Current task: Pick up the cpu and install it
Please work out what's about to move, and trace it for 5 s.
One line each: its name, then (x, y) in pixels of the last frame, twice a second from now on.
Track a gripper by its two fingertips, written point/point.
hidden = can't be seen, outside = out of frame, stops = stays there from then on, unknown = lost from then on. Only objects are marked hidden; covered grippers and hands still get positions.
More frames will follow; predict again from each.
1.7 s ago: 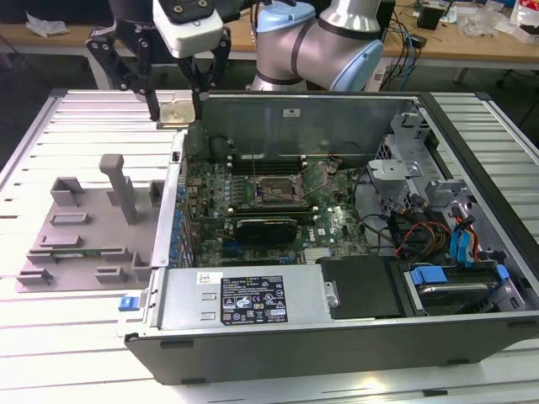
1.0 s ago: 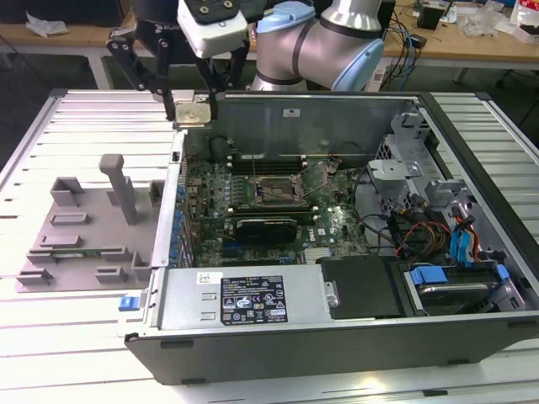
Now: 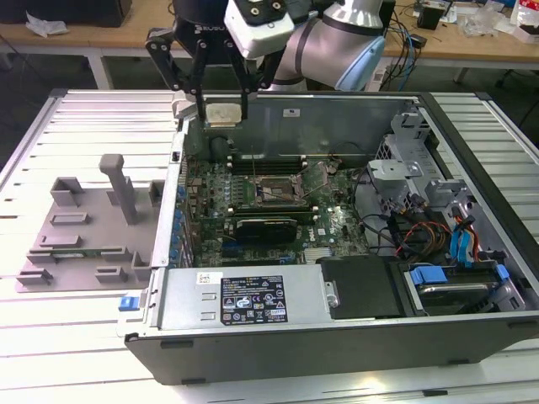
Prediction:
silver square CPU: (223, 114) (238, 114) (248, 114) (257, 114) (259, 121) (261, 125) (265, 125) (267, 126) (268, 129) (268, 133) (267, 135)
gripper: (245, 121)/(210, 122) (254, 121)/(219, 122) (266, 121)/(231, 122) (274, 121)/(240, 122) (277, 129)/(243, 130) (278, 130)/(245, 132) (280, 129)/(248, 130) (283, 131)/(251, 132) (283, 134)/(252, 135) (283, 137)/(251, 138) (283, 139)/(251, 140)

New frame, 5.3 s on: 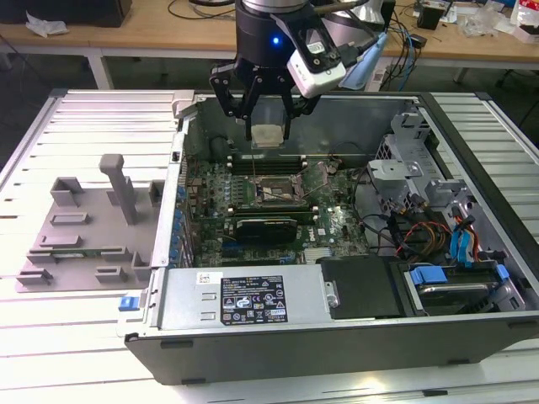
silver square CPU: (267, 136) (267, 137) (270, 140) (274, 145) (278, 147) (280, 149) (281, 150) (282, 152) stops
gripper: (282, 139)/(251, 141) (282, 141)/(252, 142) (283, 143)/(253, 144) (289, 149)/(260, 150) (292, 151)/(264, 152) (296, 154)/(269, 155) stops

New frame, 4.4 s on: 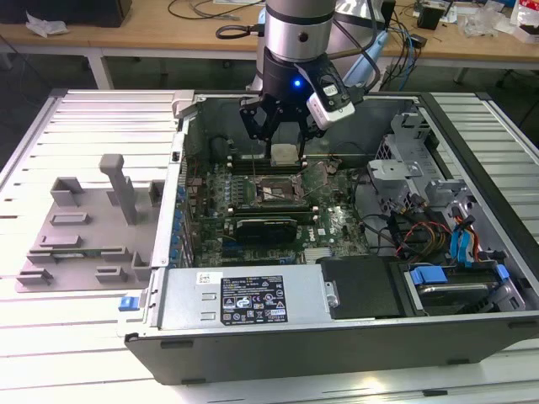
gripper: (297, 156)/(270, 157) (298, 157)/(271, 156) (299, 159)/(272, 155) (299, 160)/(273, 154) (300, 163)/(275, 154) (299, 164)/(276, 153) (299, 165)/(277, 153) (298, 168)/(280, 153) (297, 169)/(281, 153) (295, 172)/(283, 154) (293, 174)/(285, 155)

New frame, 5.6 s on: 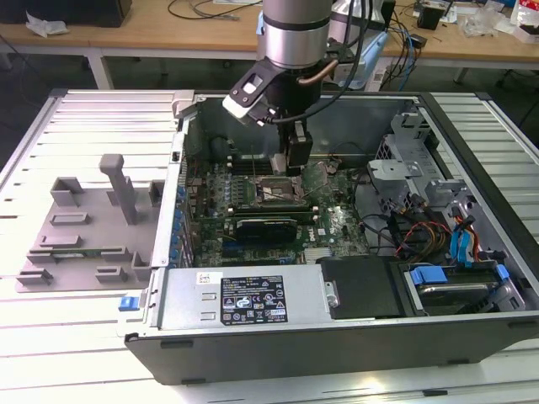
silver square CPU: (283, 162) (283, 166) (283, 169) (283, 172) (282, 174) (282, 176) (281, 178) (280, 180) (280, 182) (279, 185) (278, 187)
gripper: (292, 176)/(286, 157) (291, 181)/(286, 162) (291, 182)/(286, 163) (290, 184)/(286, 165) (289, 187)/(284, 169) (287, 188)/(283, 170) (286, 188)/(282, 170) (285, 191)/(281, 174) (283, 194)/(279, 176) (281, 196)/(278, 179) (281, 199)/(278, 182)

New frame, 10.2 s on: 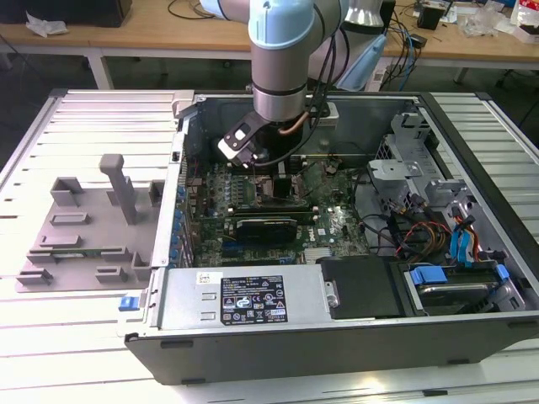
gripper: (280, 200)/(277, 180) (281, 190)/(278, 170) (280, 186)/(279, 173) (280, 180)/(279, 179) (280, 180)/(280, 179) (281, 180)/(281, 179) (281, 180)/(281, 179) (281, 180)/(281, 179) (282, 173)/(282, 172) (282, 165)/(282, 165) (286, 163)/(286, 162)

